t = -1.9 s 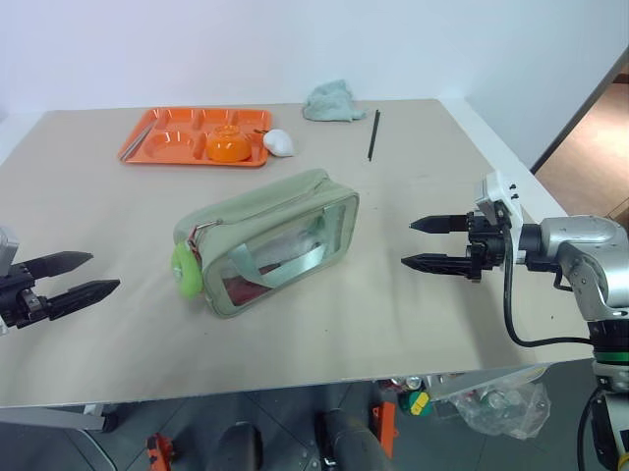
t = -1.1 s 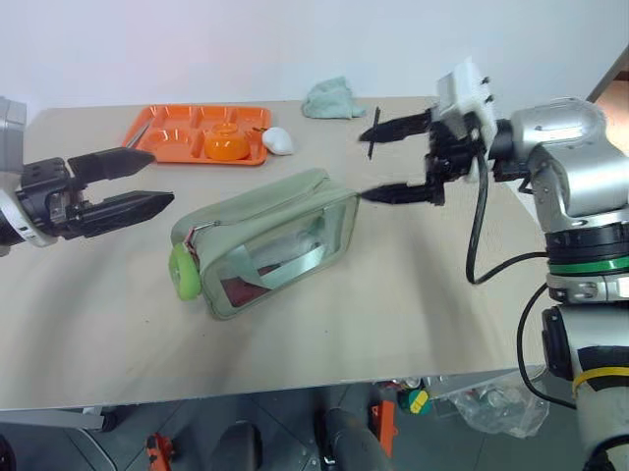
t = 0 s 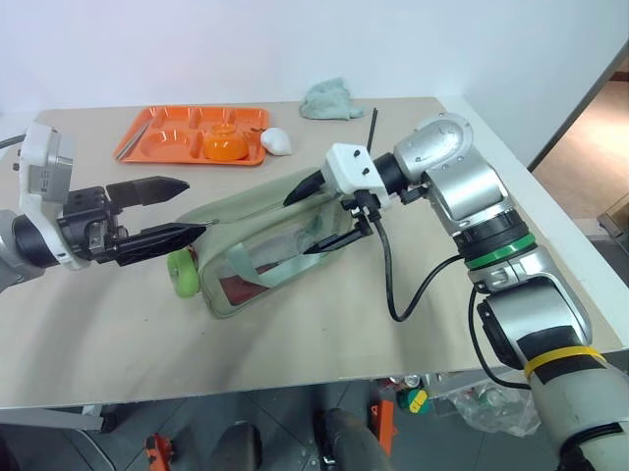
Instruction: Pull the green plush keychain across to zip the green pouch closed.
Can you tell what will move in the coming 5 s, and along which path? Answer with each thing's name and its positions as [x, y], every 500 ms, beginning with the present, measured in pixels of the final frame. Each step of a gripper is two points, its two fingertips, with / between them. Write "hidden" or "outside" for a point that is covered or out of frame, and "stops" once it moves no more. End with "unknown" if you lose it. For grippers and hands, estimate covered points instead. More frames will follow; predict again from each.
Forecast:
green zippered pouch: [266, 241] [269, 241] [268, 239] [271, 233] [300, 224] [320, 222] [316, 225] [311, 229] [303, 235] [316, 234] [313, 233]
green plush keychain: [186, 270] [190, 268] [189, 270] [196, 261] [217, 235] [229, 215] [226, 218] [223, 221] [211, 235] [221, 234] [217, 234]
left gripper: [190, 184]/[207, 228] [199, 185]/[216, 229] [202, 187]/[219, 230] [202, 191]/[219, 231] [199, 194]/[217, 232] [198, 195]/[216, 232] [199, 194]/[216, 231] [199, 193]/[216, 230] [200, 194]/[216, 230] [196, 186]/[211, 220] [191, 195]/[206, 226]
right gripper: [283, 204]/[303, 253] [296, 208]/[311, 260] [304, 211]/[302, 232] [313, 200]/[305, 217] [336, 194]/[328, 210] [349, 195]/[341, 210] [346, 199]/[338, 214] [344, 203]/[335, 218] [334, 210]/[324, 232] [354, 156]/[353, 189] [402, 208]/[398, 237]

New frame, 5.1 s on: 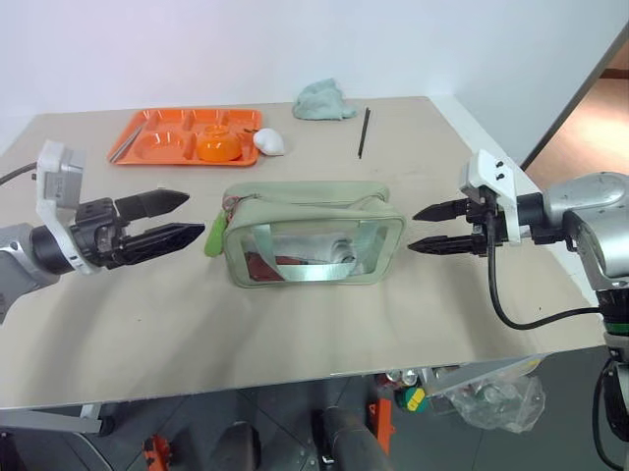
green plush keychain: [216, 234] [216, 234] [216, 234] [215, 234] [215, 236] [215, 241] [225, 234] [251, 209] [271, 188] [268, 187] [265, 188]
left gripper: [190, 196]/[205, 227] [198, 197]/[211, 228] [196, 203]/[211, 231] [191, 231]/[206, 250] [196, 237]/[209, 252] [210, 244]/[219, 252] [224, 236]/[233, 244] [251, 209]/[259, 225] [277, 183]/[286, 211] [247, 169]/[264, 210] [207, 215]/[223, 240]
right gripper: [412, 218]/[407, 246] [396, 201]/[390, 232] [392, 213]/[383, 227] [389, 215]/[380, 228] [388, 215]/[379, 229] [387, 216]/[379, 230] [387, 217]/[378, 230] stops

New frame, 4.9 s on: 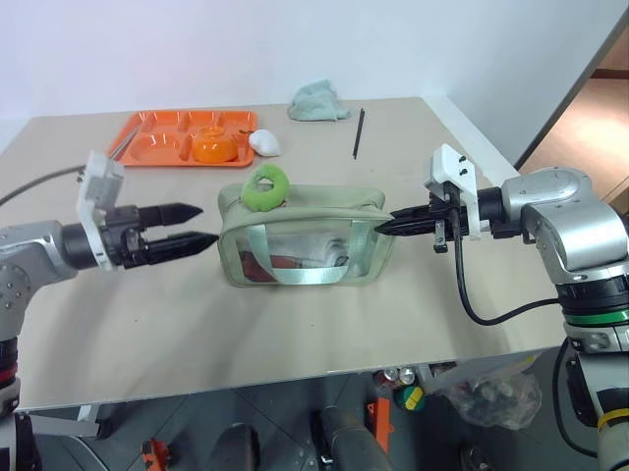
green zippered pouch: [304, 235] [303, 235] [303, 236] [303, 236] [305, 236] [307, 238] [308, 238] [308, 238] [309, 238] [310, 235] [316, 231]
green plush keychain: [265, 187] [263, 188] [263, 190] [263, 191] [263, 191] [263, 191] [263, 192] [264, 193] [276, 192] [392, 153] [435, 151]
left gripper: [203, 210]/[220, 236] [220, 234]/[233, 256] [225, 233]/[234, 243] [227, 233]/[235, 237] [229, 233]/[236, 237] [230, 233]/[238, 238] [230, 234]/[238, 238] [231, 233]/[239, 237] [231, 232]/[239, 236] [233, 232]/[241, 236] [237, 234]/[245, 238]
right gripper: [383, 216]/[374, 230] [383, 217]/[374, 231] [385, 215]/[374, 236] [408, 194]/[399, 230] [358, 117]/[339, 152] [305, 125]/[288, 162] [279, 156]/[265, 193] [269, 173]/[262, 184] [279, 173]/[272, 183] [400, 130]/[392, 141] [444, 133]/[440, 141]

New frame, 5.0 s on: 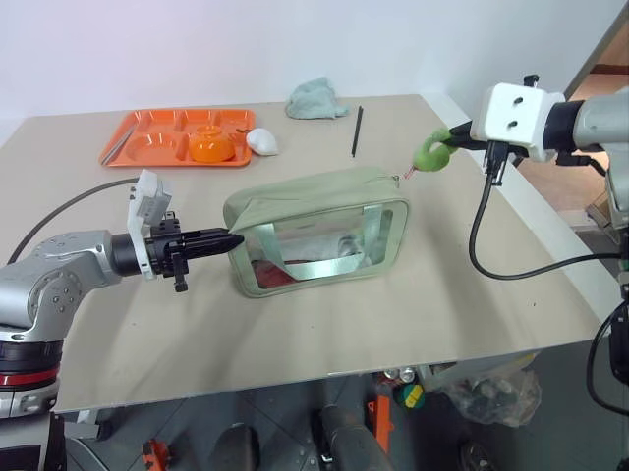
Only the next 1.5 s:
green zippered pouch: [316, 231] [313, 242] stops
green plush keychain: [435, 151] hidden hidden [406, 235]
right gripper: [444, 133]/[440, 141] [414, 229]/[413, 235] [413, 213]/[409, 228] [412, 197]/[405, 220]

